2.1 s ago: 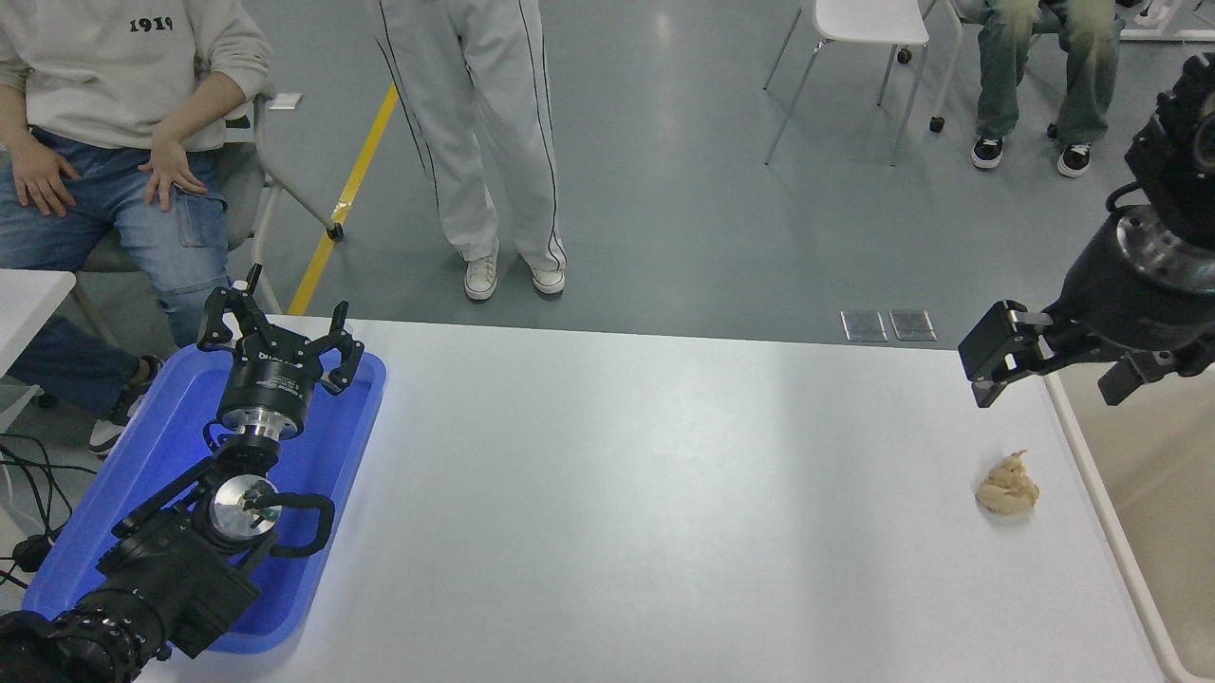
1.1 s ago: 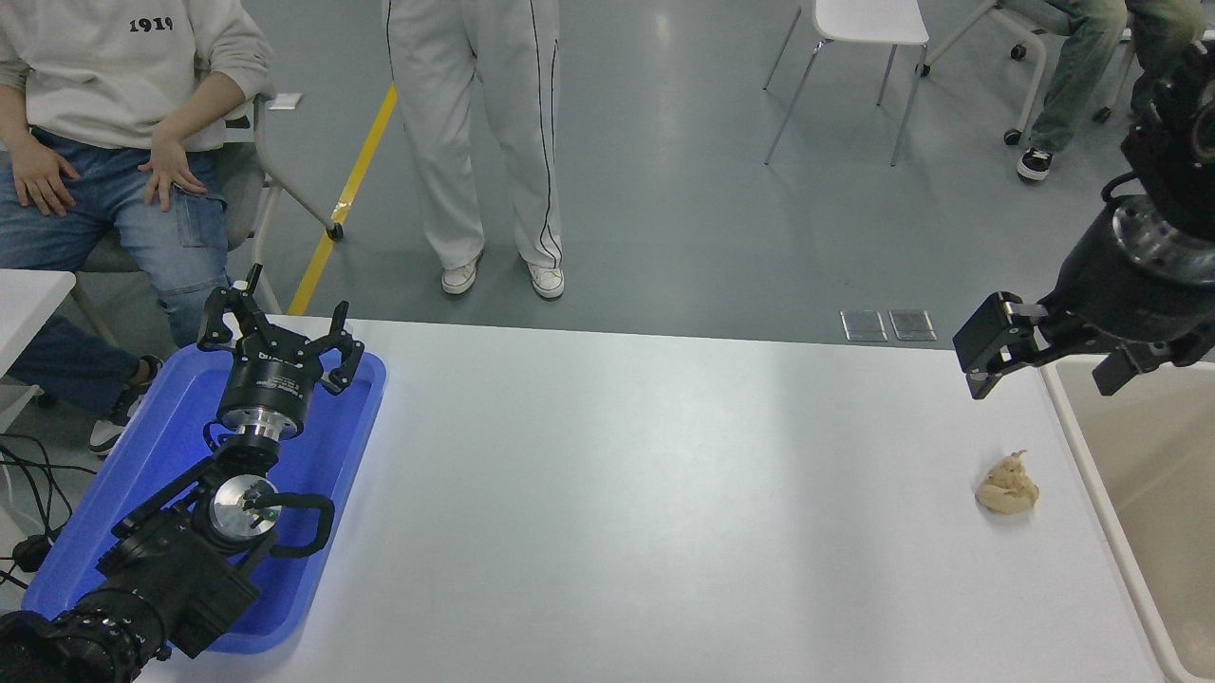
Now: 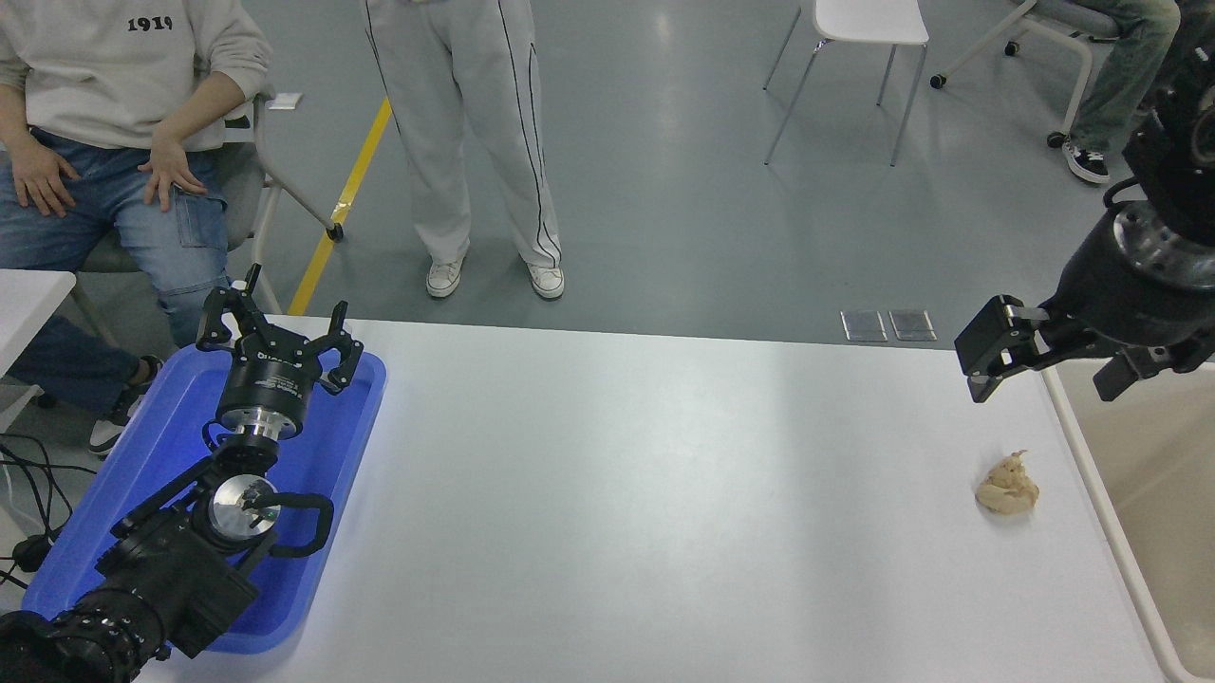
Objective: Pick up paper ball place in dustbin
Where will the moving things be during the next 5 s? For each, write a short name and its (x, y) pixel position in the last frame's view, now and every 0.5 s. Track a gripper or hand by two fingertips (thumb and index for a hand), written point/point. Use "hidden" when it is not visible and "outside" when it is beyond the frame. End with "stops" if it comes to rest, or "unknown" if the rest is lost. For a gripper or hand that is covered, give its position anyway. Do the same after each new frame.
robot's right gripper: (982, 388)/(1100, 388) (985, 407)/(1101, 411) (999, 409)/(1111, 416) (982, 405)/(1080, 415) (975, 435)/(1064, 446) (994, 440)/(1079, 455) (962, 457)/(1038, 477) (969, 464)/(1044, 484) (978, 458)/(1054, 478) (992, 478)/(1037, 489) (1012, 512)/(1012, 512)

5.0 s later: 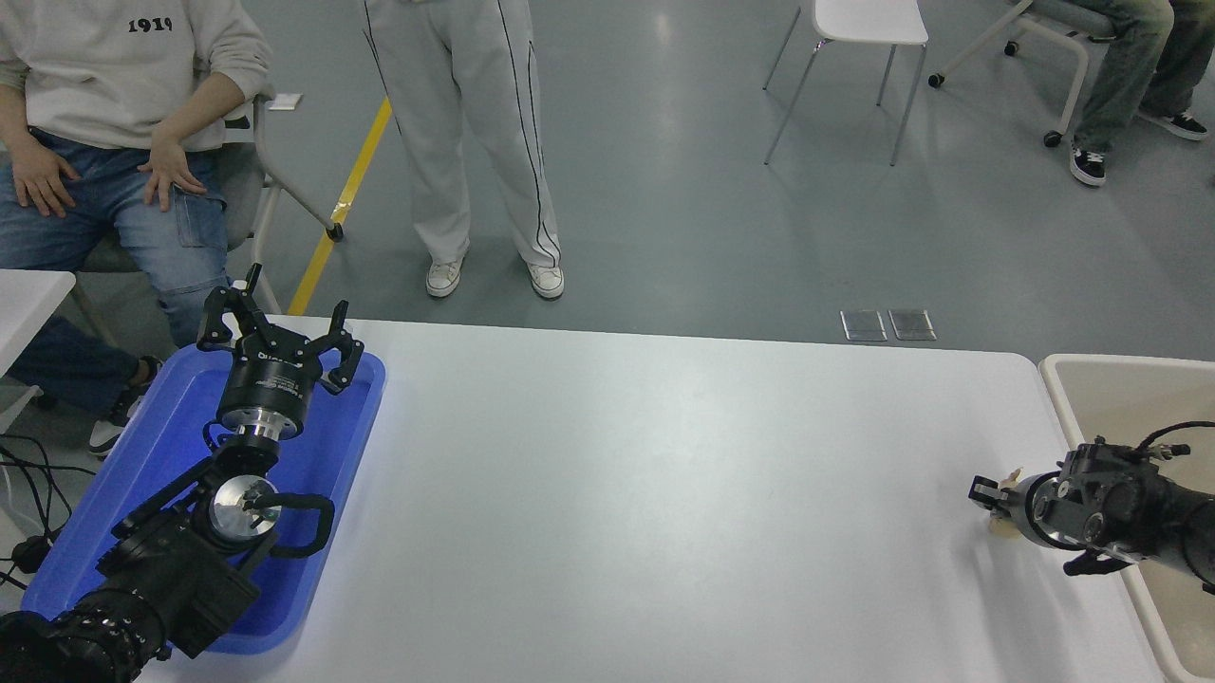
crumpled brown paper ball: (1010, 508) (1023, 517) (1029, 533) (1022, 523) (1041, 436) (1068, 362) (1091, 353) (1176, 382) hidden hidden hidden
human hand on the left: (80, 176)/(74, 205) (80, 176)/(74, 205) (80, 176)/(74, 205) (80, 177)/(74, 205) (71, 182)/(63, 205) (25, 202)/(4, 210) (34, 222)/(4, 237) (34, 220)/(4, 237) outside outside outside
robot's right gripper: (1012, 512)/(1012, 512) (1022, 510)/(1022, 510) (1031, 538)/(1031, 538) (1008, 534)/(1008, 534) (1027, 440)/(1027, 440) (1053, 360)/(1053, 360) (1063, 346)/(1063, 346) (1168, 388)/(1168, 388) outside outside outside

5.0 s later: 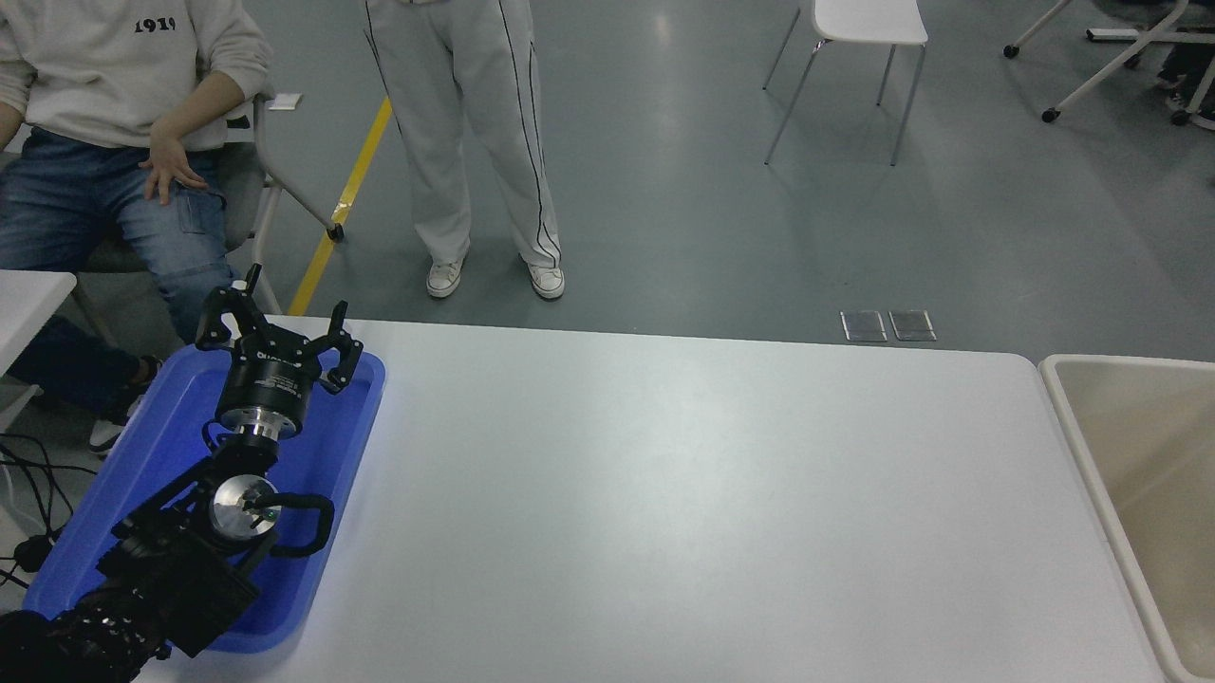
robot's right gripper: outside outside outside outside outside outside outside outside (1183, 478)/outside (1113, 444)/(1196, 493) (1019, 362)/(1051, 430)

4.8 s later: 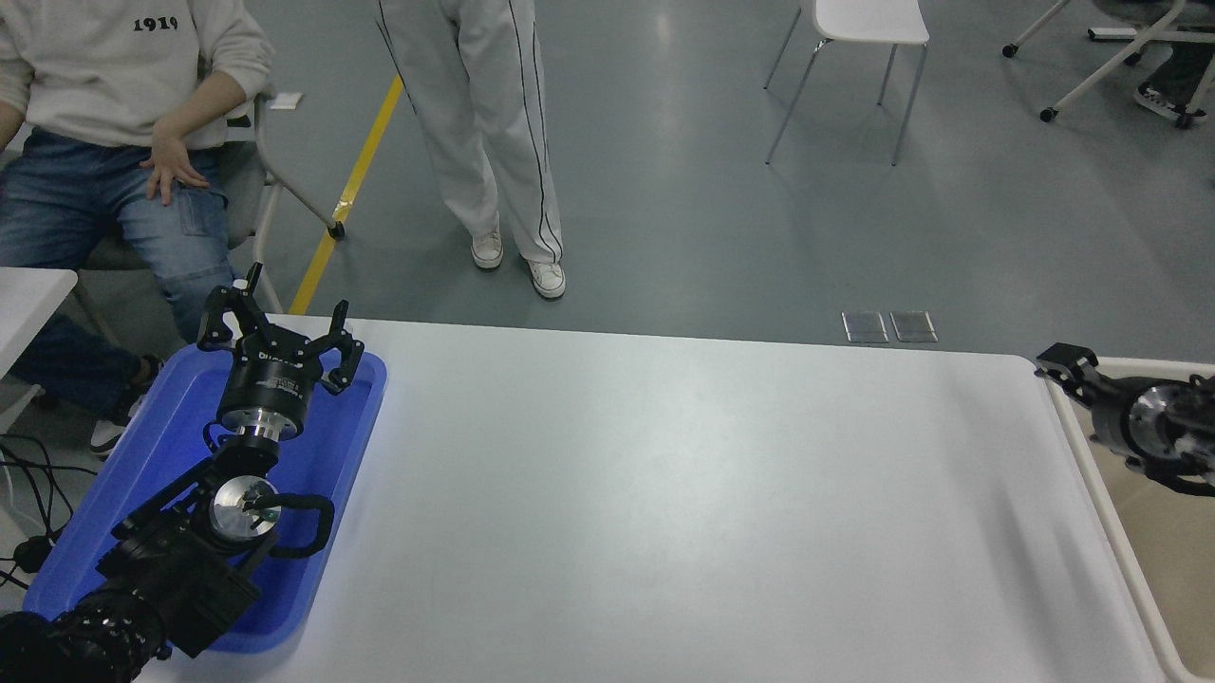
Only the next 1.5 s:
robot's right gripper: (1050, 373)/(1102, 436) (986, 307)/(979, 380) (998, 244)/(946, 302) (1007, 262)/(942, 309)

